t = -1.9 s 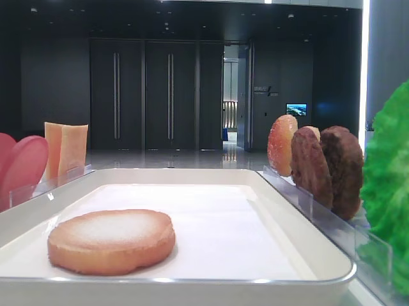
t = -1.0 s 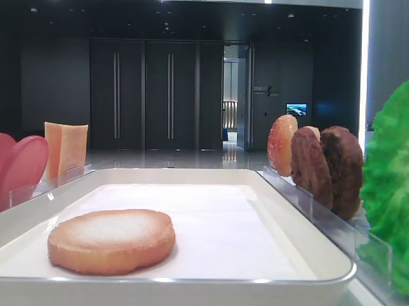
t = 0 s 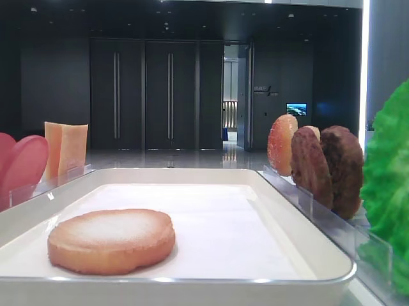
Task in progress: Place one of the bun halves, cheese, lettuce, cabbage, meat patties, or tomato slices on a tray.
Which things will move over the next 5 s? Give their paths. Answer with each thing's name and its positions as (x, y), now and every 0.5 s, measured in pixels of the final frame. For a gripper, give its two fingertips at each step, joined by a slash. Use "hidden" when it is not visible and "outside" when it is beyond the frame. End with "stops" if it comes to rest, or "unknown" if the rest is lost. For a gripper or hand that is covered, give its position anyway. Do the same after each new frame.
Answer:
green lettuce leaf: (404, 167) (404, 167) (404, 167) (405, 168) (405, 169) (402, 151) (294, 83) (141, 52) (53, 87) (31, 135) (54, 157)
robot's right gripper: outside outside (387, 62)/outside (374, 68)/outside (401, 101)/outside outside outside outside (24, 0)/(26, 3) (20, 56)/(22, 59) (39, 91)/(41, 93)

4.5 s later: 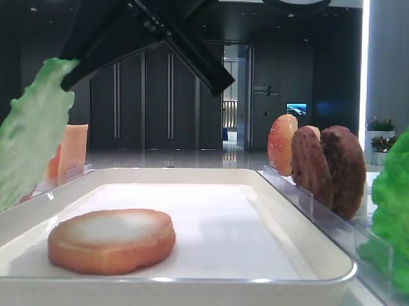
green lettuce leaf: (31, 137) (55, 158) (79, 178) (93, 194) (95, 207) (104, 224) (106, 227) stops
robot's right gripper: (20, 58)/(22, 60) (41, 92)/(43, 94) (80, 118)/(82, 120) (104, 138)/(106, 139) (100, 156)/(111, 162) (82, 146)/(151, 183) (172, 92)/(237, 109) (223, 41)/(279, 52) (354, 14)/(400, 21) outside outside

